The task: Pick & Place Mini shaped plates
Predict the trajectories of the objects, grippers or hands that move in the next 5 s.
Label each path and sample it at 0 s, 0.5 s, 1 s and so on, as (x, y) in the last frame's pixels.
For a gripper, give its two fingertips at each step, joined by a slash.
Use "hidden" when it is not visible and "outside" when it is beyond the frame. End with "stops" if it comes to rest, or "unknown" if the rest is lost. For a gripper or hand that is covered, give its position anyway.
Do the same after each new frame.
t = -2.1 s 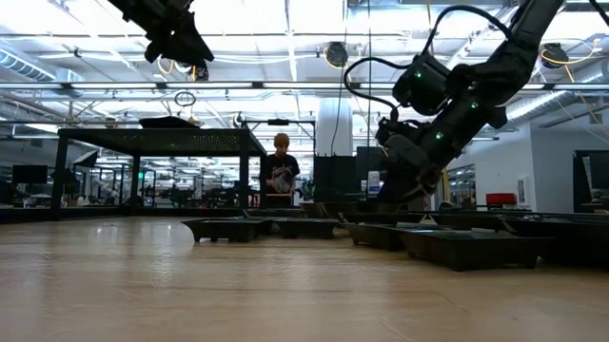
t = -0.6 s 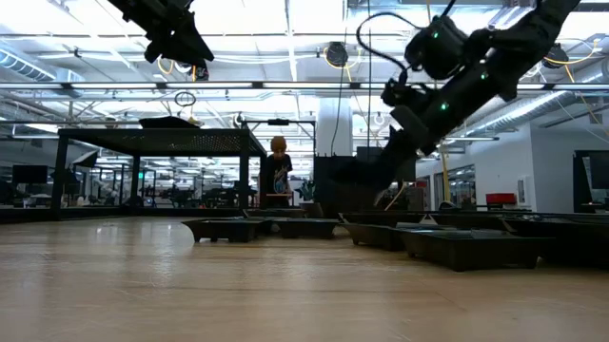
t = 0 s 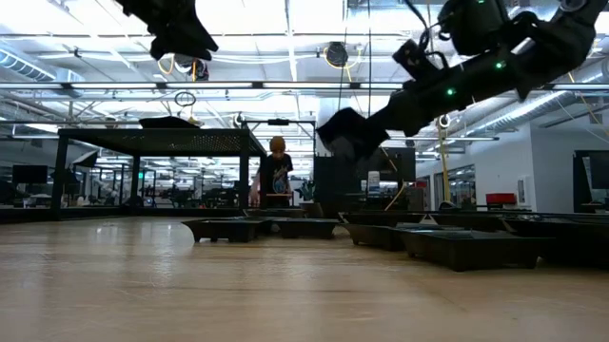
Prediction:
small black plate: (350, 134) (355, 112) stops
robot's left gripper: (214, 59)/(218, 50) (248, 77)/(251, 68) (307, 61)/(316, 58) (335, 81)/(346, 87) (329, 96)/(342, 100) (328, 100)/(341, 103) (333, 98)/(346, 99) (333, 104)/(347, 105) stops
robot's right gripper: (363, 123)/(363, 123) (368, 101)/(368, 101) stops

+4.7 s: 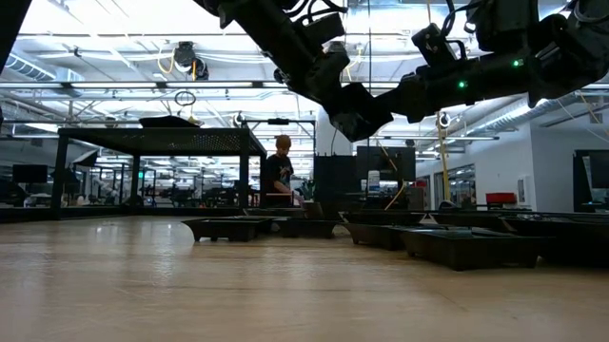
small black plate: (357, 113) (357, 113) (357, 113) (357, 113) (357, 113) (357, 113) (355, 112) (350, 112) (306, 80) (237, 69) (183, 87)
robot's left gripper: (333, 105)/(346, 110) (333, 105)/(347, 109) (333, 105)/(347, 109) (342, 90)/(356, 92) (336, 92)/(350, 96) (336, 93)/(350, 97) (341, 96)/(344, 96) (341, 96)/(342, 96) (315, 75)/(315, 75) (219, 49)/(219, 49) (177, 79)/(177, 79)
robot's right gripper: (369, 104)/(369, 104) (369, 104)/(369, 104) (369, 104)/(369, 104) (369, 104)/(369, 104) (369, 104)/(369, 104) (369, 104)/(369, 104) (369, 104)/(369, 104) (368, 102)/(369, 102) (371, 77)/(378, 80) stops

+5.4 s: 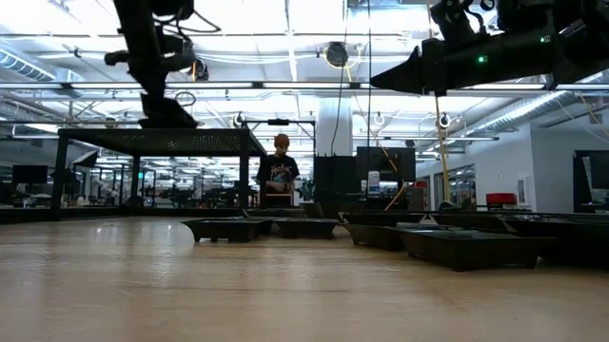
small black plate: (325, 211) (325, 211) (325, 211) (325, 211) (325, 211) (324, 211) (323, 210) (322, 208) (322, 203) (343, 172) (354, 152)
robot's left gripper: (161, 104)/(161, 104) (164, 107)/(165, 107) (158, 106)/(169, 107) (199, 91)/(212, 88) (250, 52)/(258, 45) (263, 64)/(270, 57) (269, 75)/(277, 69) (270, 74)/(278, 68) (270, 74)/(278, 68) (268, 80)/(276, 73) (295, 107)/(303, 102)
robot's right gripper: (371, 80)/(378, 82) (371, 80)/(378, 82) (371, 80)/(378, 82) (375, 120)/(385, 123) (346, 177)/(358, 179) (340, 202)/(351, 205) (344, 206)/(353, 208) (348, 207)/(350, 208) (343, 194)/(343, 194) (362, 161)/(362, 161) (386, 120)/(386, 120)

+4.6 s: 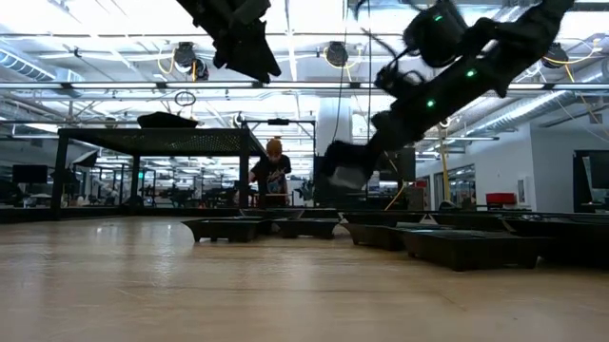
small black plate: (348, 165) (355, 149) (362, 132) (364, 125) (361, 120) (359, 118) (359, 118) (359, 118) (359, 118) (359, 118) (350, 108)
robot's left gripper: (271, 83)/(279, 77) (309, 108)/(318, 102) (345, 111)/(357, 109) (337, 112)/(350, 113) stops
robot's right gripper: (367, 150)/(367, 150) (387, 119)/(387, 119) (386, 117)/(386, 117) (383, 116)/(383, 116) (381, 113)/(381, 113) (377, 109)/(377, 109) stops

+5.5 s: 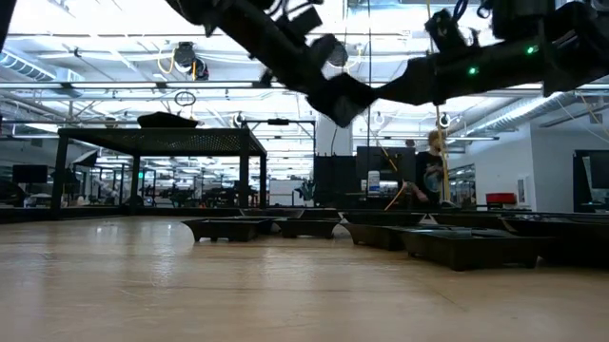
small black plate: (342, 99) (253, 57) (189, 81) (166, 106) (163, 114) (163, 115) (163, 118) (163, 121) (163, 121) (160, 122) (158, 123)
robot's left gripper: (332, 94)/(332, 94) (246, 55)/(246, 55) (173, 78)/(173, 78) (158, 101)/(160, 101) (155, 98)/(159, 100) (153, 93)/(158, 96) (143, 121)/(147, 123) (166, 97)/(170, 97) (185, 115)/(185, 115) (167, 127)/(167, 127) (157, 128)/(159, 129)
robot's right gripper: (375, 94)/(382, 93) (381, 89)/(394, 88) stops

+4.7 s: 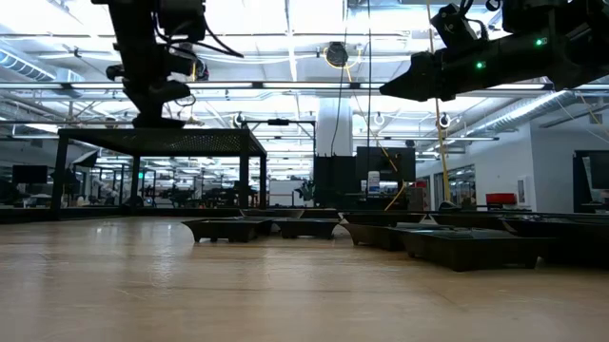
shallow black plate: (576, 226) (576, 226) (576, 226) (576, 226) (576, 226) (576, 226) (576, 226) (577, 225) (577, 209) (556, 143) (397, 56)
robot's left gripper: (158, 127)/(158, 128) (183, 107)/(184, 107) (225, 36)/(225, 35) (207, 65)/(206, 64) (209, 89)/(208, 87) (207, 103)/(206, 97) (205, 109)/(204, 104) (205, 109)/(204, 104) (205, 109)/(204, 104) (205, 109)/(205, 104) (209, 94)/(209, 87)
robot's right gripper: (381, 89)/(394, 89) (381, 89)/(394, 89) (380, 90)/(391, 91) (479, 152)/(475, 155) (580, 193)/(561, 197) outside/(595, 232) (602, 231)/(594, 231) (596, 230)/(596, 230) (577, 202)/(577, 202) (541, 138)/(541, 138) (402, 55)/(402, 55)

